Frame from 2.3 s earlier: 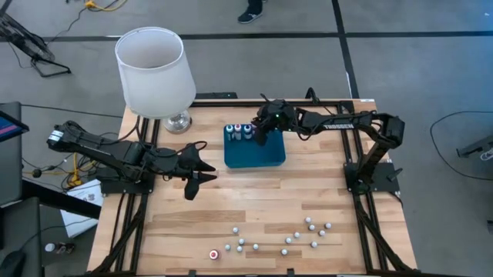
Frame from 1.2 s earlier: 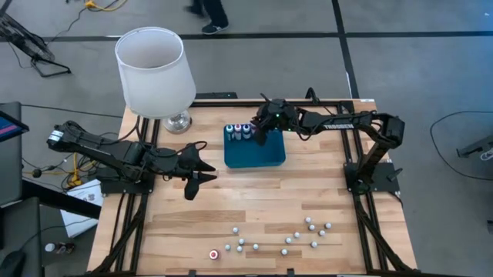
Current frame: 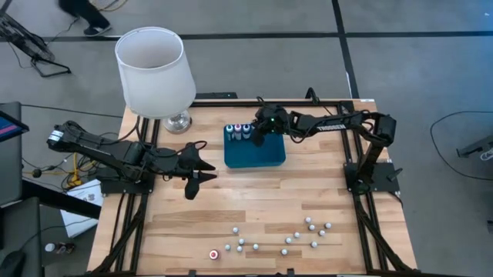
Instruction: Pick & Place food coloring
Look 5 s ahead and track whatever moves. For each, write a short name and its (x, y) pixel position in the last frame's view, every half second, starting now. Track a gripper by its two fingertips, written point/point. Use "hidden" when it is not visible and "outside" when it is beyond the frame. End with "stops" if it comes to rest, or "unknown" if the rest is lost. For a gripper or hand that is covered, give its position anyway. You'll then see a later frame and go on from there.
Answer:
robot's left gripper: (216, 169)/(217, 176) (216, 169)/(217, 176) (216, 169)/(217, 176) (216, 169)/(217, 176) (215, 172)/(216, 179) (211, 191)/(210, 198) (206, 218)/(204, 225) (216, 236)/(216, 244) (209, 247)/(207, 256) (211, 245)/(209, 254) (214, 254)/(212, 262)
robot's right gripper: (252, 123)/(253, 122) (252, 123)/(254, 121) (251, 124)/(254, 121) (252, 123)/(256, 117) (260, 126)/(265, 119) (259, 169)/(259, 161) (262, 193)/(261, 186) (276, 215)/(274, 208) (277, 216)/(275, 209) (274, 211)/(273, 204) (274, 211)/(273, 204)

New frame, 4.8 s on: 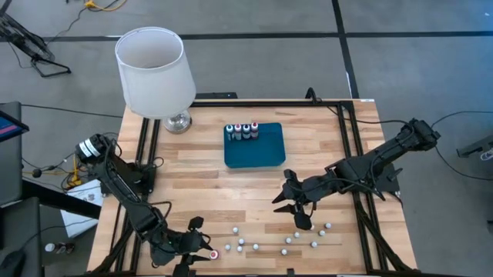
red food coloring bottle: (214, 255) (214, 255) (214, 255) (214, 255) (214, 255) (216, 252) (214, 239) (216, 216) (233, 193) (253, 188) (258, 192)
robot's left gripper: (213, 251)/(210, 260) (216, 251)/(214, 259) (215, 250)/(213, 258) (216, 251)/(214, 259) (216, 251)/(214, 259) (216, 253)/(215, 255) (217, 241)/(217, 243) (216, 213)/(216, 215) (234, 186)/(234, 188) (255, 185)/(255, 187) (261, 187)/(261, 190)
robot's right gripper: (274, 211)/(273, 204) (274, 211)/(273, 204) (274, 211)/(273, 204) (273, 209)/(272, 202) (273, 209)/(272, 202) (273, 209)/(272, 202) (273, 209)/(272, 202) (273, 209)/(272, 202) (271, 204)/(270, 197) (274, 191)/(275, 184) (276, 191)/(277, 185)

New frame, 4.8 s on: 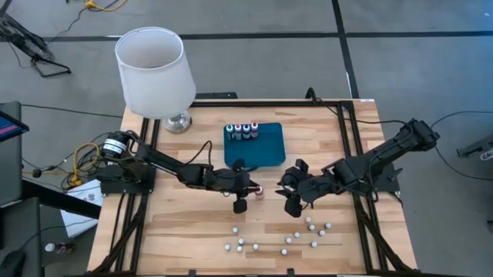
robot's left gripper: (259, 187)/(260, 189) (259, 187)/(259, 190) (261, 185)/(262, 191) (246, 180)/(246, 186) (227, 179)/(227, 186) stops
robot's right gripper: (276, 191)/(278, 185) (276, 191)/(277, 185) (275, 191)/(277, 184) (264, 194)/(265, 187) (256, 190)/(258, 184) (257, 192)/(258, 186) stops

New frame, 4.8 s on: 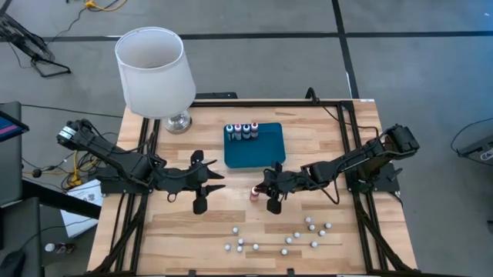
robot's right gripper: (256, 190)/(256, 188) (254, 189)/(254, 188) (252, 186)/(252, 185) (250, 185)/(250, 182) (249, 190)/(250, 182) (245, 193)/(246, 184) (246, 194)/(247, 186) (247, 194)/(248, 189) stops

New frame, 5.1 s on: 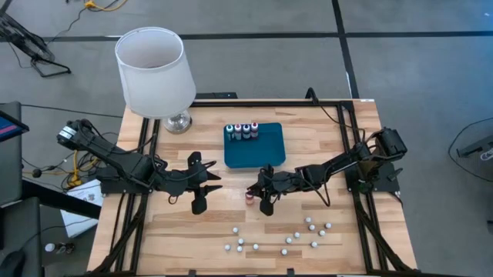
red food coloring bottle: (250, 198) (250, 198) (249, 198) (250, 191) (254, 163) (258, 150) (263, 137) (264, 131) stops
robot's right gripper: (247, 193)/(248, 191) (247, 193)/(248, 191) (247, 193)/(248, 191) (245, 188)/(245, 186) (256, 153)/(257, 151) (266, 127)/(267, 126) (263, 126)/(264, 125) (261, 122)/(263, 120) stops

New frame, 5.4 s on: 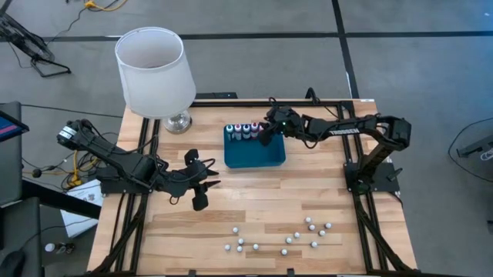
robot's left gripper: (219, 175)/(220, 181) (219, 175)/(220, 181) (219, 181)/(220, 187) stops
robot's right gripper: (260, 123)/(264, 119) (264, 115)/(269, 109) (284, 157)/(285, 151) (311, 209)/(310, 205) (331, 220)/(331, 217) (340, 211)/(341, 208) (341, 217)/(341, 213) (337, 227)/(336, 220) (334, 228)/(333, 221) (329, 228)/(328, 220) (331, 229)/(330, 222)

